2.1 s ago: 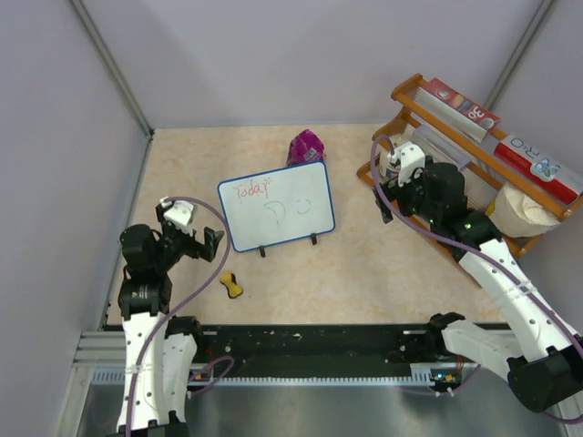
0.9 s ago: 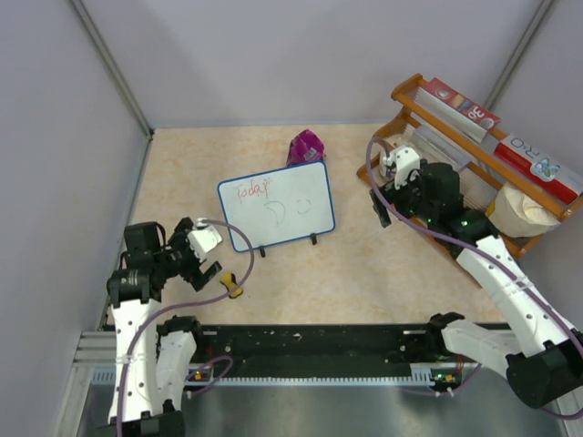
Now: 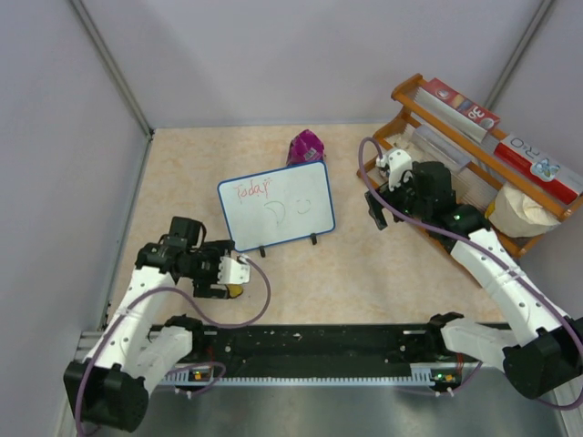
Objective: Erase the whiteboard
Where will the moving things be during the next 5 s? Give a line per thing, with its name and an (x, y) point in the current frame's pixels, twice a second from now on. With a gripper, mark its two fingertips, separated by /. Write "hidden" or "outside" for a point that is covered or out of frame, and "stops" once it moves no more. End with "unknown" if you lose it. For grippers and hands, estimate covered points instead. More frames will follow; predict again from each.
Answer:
yellow and black eraser: (231, 285) (231, 285) hidden hidden (285, 241) hidden hidden hidden hidden hidden hidden
robot's left gripper: (224, 258)/(221, 289) (230, 264)/(219, 291) (232, 270)/(221, 289) (235, 276)/(228, 285) (257, 259)/(255, 268) (298, 225)/(301, 234) (310, 197)/(315, 205) (314, 197)/(319, 205) stops
robot's right gripper: (370, 211)/(399, 192) (370, 215)/(399, 196) (371, 214)/(399, 195) (372, 214)/(400, 195) (372, 214)/(401, 195) (363, 210)/(388, 197) (344, 209)/(356, 206) (335, 197)/(345, 195) (330, 199)/(337, 197) (328, 201)/(334, 200) (329, 201)/(330, 201)

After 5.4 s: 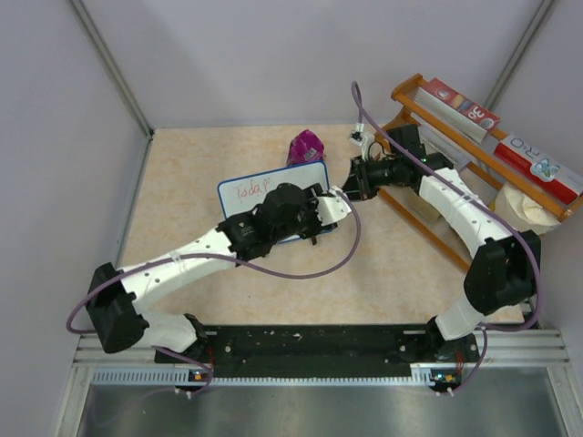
yellow and black eraser: hidden (343, 202) (340, 217) (338, 222) (338, 222) (338, 223) (336, 212) (321, 177) (314, 162) stops
robot's left gripper: (315, 198)/(324, 217) (308, 200)/(314, 222) (318, 206)/(322, 234) (328, 212)/(329, 241) (333, 219)/(334, 232) (334, 225)/(334, 229) (330, 214)/(331, 218) (312, 179)/(315, 182) (306, 167)/(310, 170) stops
robot's right gripper: (335, 200)/(336, 199) (351, 202)/(352, 200) (350, 219)/(350, 217) (349, 220)/(349, 219) (349, 220)/(349, 219) (350, 221)/(350, 220) (350, 212)/(355, 201) (338, 180)/(346, 174) (322, 159)/(331, 157) (314, 158)/(322, 156) (311, 159)/(319, 157)

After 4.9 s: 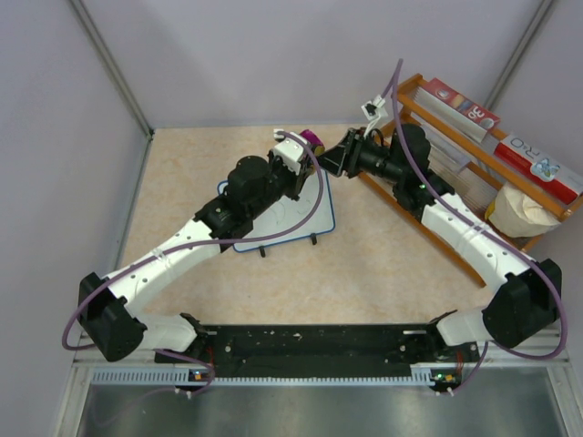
yellow and black eraser: (313, 160) (313, 160) (313, 160) (314, 160) (317, 162) (327, 167) (329, 176) (329, 180) (329, 180) (328, 181) (305, 188)
robot's left gripper: (308, 165)/(312, 168) (309, 165)/(313, 168) (309, 166)/(313, 169) (309, 167)/(313, 170) (286, 162)/(308, 182) (216, 164)/(239, 181) (204, 180)/(223, 193) (213, 177)/(227, 190) (221, 183)/(228, 191) (226, 190)/(227, 192) (226, 198)/(228, 199)
robot's right gripper: (312, 159)/(319, 157) (311, 160)/(317, 158) (310, 160)/(316, 159) (311, 161)/(315, 160) (316, 162)/(320, 161) (326, 168)/(330, 165) (327, 177)/(332, 174) (328, 181)/(332, 178) (328, 181)/(332, 179) (327, 183)/(331, 180) (322, 188)/(326, 185)

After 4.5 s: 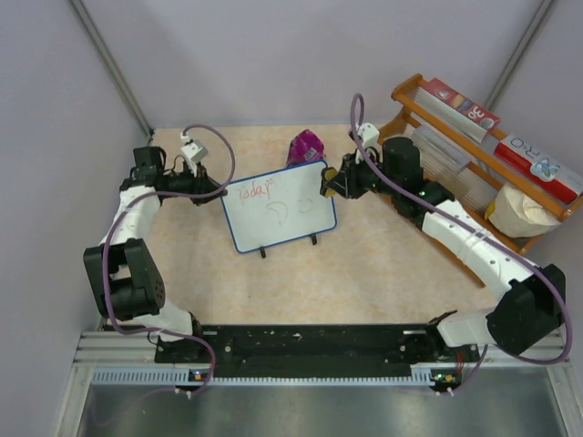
yellow and black eraser: (328, 181) (305, 188) (283, 195) (263, 204) hidden hidden hidden hidden hidden hidden hidden
robot's left gripper: (225, 189)/(227, 191) (226, 197)/(228, 199) (228, 204)/(230, 206) (228, 204)/(230, 206) (228, 204)/(229, 206) (228, 205)/(230, 206) (227, 206)/(229, 208) (227, 207)/(229, 209) (228, 207)/(229, 209) (229, 209)/(230, 211) (232, 209)/(234, 211)
robot's right gripper: (327, 183)/(331, 180) (322, 187)/(326, 185) (289, 196)/(293, 192) (262, 209)/(265, 204) (249, 203)/(253, 198) (246, 210)/(250, 205) (240, 213)/(244, 208) (244, 210)/(248, 206) (260, 193)/(264, 189) (272, 181)/(276, 177) (249, 200)/(253, 196)

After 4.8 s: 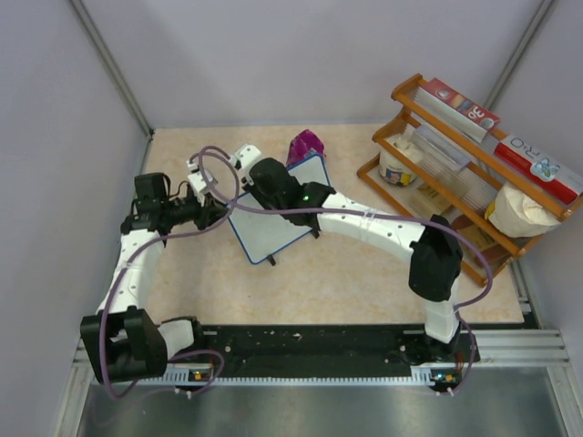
robot's right gripper: (260, 191)/(264, 187) (241, 203)/(245, 199) (238, 205)/(242, 201) (257, 205)/(260, 201) (285, 193)/(289, 190) (290, 191)/(294, 188) (265, 213)/(269, 209) (266, 210)/(269, 206) (254, 193)/(258, 189) (251, 199)/(255, 195) (258, 200)/(261, 196)

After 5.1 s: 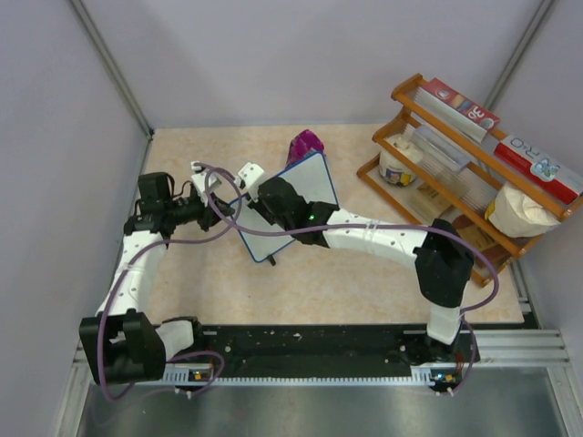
yellow and black eraser: hidden hidden hidden hidden hidden hidden hidden hidden hidden (292, 204) (280, 216)
robot's right gripper: (264, 201)/(267, 197) (284, 201)/(288, 197) (305, 194)/(309, 191) (292, 204)/(295, 201) (269, 214)/(273, 210) (279, 212)/(282, 209) (295, 198)/(298, 194) (316, 180)/(319, 178) (313, 189)/(317, 186) (293, 206)/(296, 203) (278, 222)/(281, 218)

